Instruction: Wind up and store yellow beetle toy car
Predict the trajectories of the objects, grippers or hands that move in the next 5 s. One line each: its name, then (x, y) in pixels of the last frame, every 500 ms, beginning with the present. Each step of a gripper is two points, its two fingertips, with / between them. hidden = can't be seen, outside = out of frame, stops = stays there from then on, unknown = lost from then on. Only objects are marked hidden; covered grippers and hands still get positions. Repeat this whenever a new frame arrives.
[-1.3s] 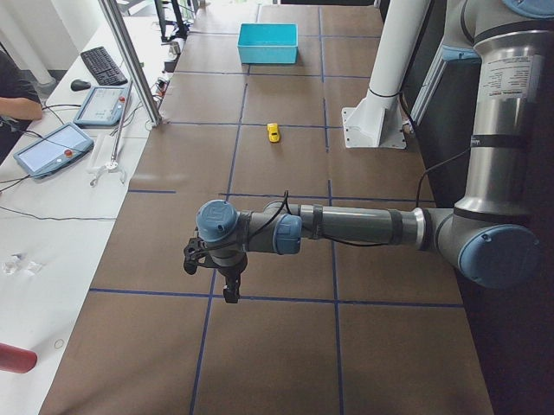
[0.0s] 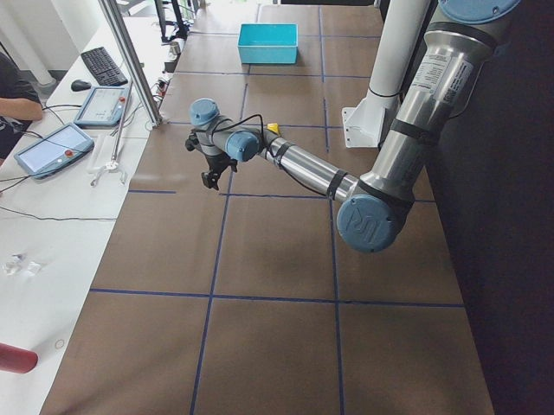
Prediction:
yellow beetle toy car: (274, 132) (274, 132) (274, 132) (274, 132) (274, 132) (274, 132) (274, 132) (274, 132) (274, 132) (271, 122) (268, 114)
robot's left gripper: (218, 185)/(235, 169) (236, 148)/(255, 137) (251, 113)/(269, 105) (254, 106)/(273, 101) (255, 116)/(274, 115) (259, 124)/(278, 122) (259, 125)/(278, 123) (263, 127)/(281, 124) (268, 130)/(280, 128) (268, 118)/(278, 117) (262, 108)/(272, 109)

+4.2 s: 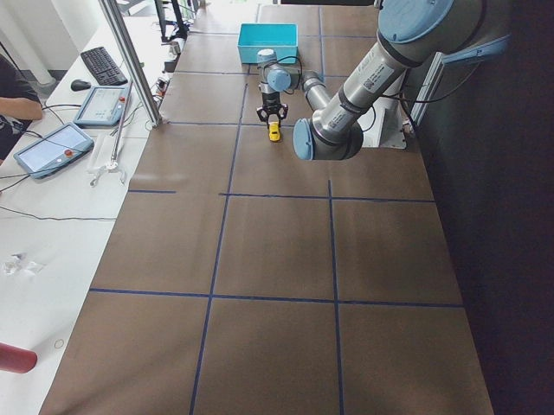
yellow beetle toy car: (274, 131) (270, 118) (268, 114) (266, 116) (265, 117) (264, 118) (264, 119) (263, 119) (262, 125) (262, 129) (263, 134)
robot's left gripper: (269, 128)/(279, 126) (266, 113)/(276, 113) (261, 109)/(271, 109) (259, 110)/(269, 110) (259, 113)/(269, 112) (260, 113)/(270, 113) (259, 114)/(269, 113) (258, 117)/(268, 116) (257, 121)/(267, 120) (259, 126)/(269, 125) (259, 131)/(270, 130)

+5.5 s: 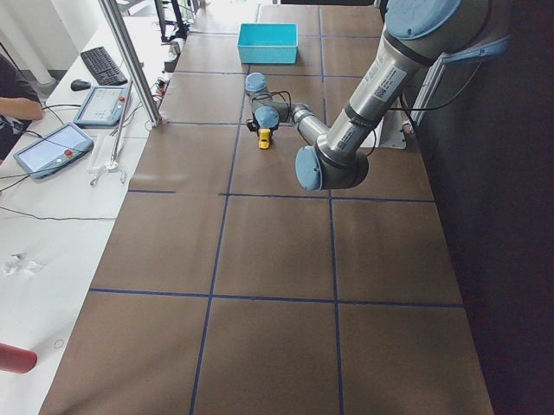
yellow beetle toy car: (264, 138) (267, 123) (268, 105) (269, 87) (270, 69) stops
robot's left gripper: (259, 135)/(270, 135) (255, 135)/(274, 133) (255, 137)/(274, 135) (235, 146)/(255, 143) (205, 173)/(226, 168) (186, 223)/(208, 210) (187, 283)/(204, 257) (199, 312)/(203, 280) (210, 325)/(210, 292) stops
robot's right gripper: outside outside outside outside (280, 2)/outside (278, 0)/outside (279, 7)/(268, 0) (278, 17)/(263, 13) (270, 28)/(254, 26) (275, 46)/(258, 46) (280, 53)/(264, 52)

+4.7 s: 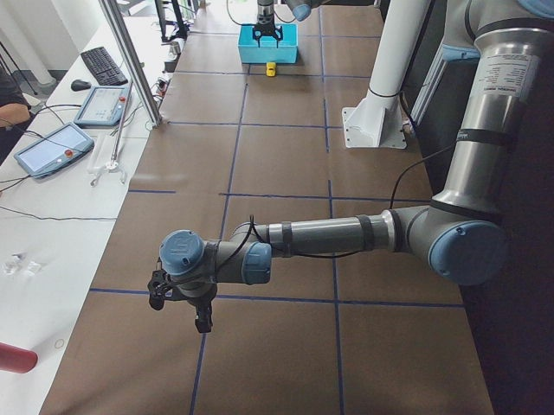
yellow beetle toy car: (270, 69) (270, 69) (270, 69) (270, 69) (270, 69) (271, 63) (271, 53) (272, 44) (271, 40) (271, 36) (270, 32)
robot's right gripper: (277, 48)/(261, 49) (280, 55)/(264, 55) (281, 60)/(265, 61) (281, 64)/(265, 64) (279, 66)/(263, 66) (279, 66)/(264, 67) (276, 66)/(268, 66) (277, 46)/(269, 45) (277, 20)/(269, 21) (276, 14)/(268, 14) (274, 30)/(267, 30)

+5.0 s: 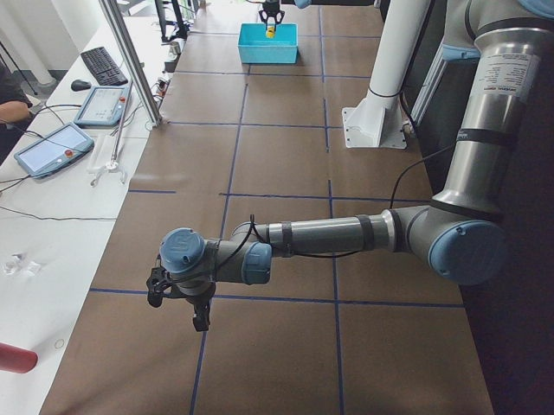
yellow beetle toy car: (270, 32) (273, 38) (275, 44) (273, 44) (271, 45) hidden hidden hidden hidden hidden hidden
robot's right gripper: (274, 30)/(267, 30) (279, 43)/(271, 43) (279, 45)/(272, 45) (277, 45)/(270, 45) (275, 46)/(267, 46) (277, 44)/(264, 44) (271, 27)/(256, 26) (269, 5)/outside outside outside outside

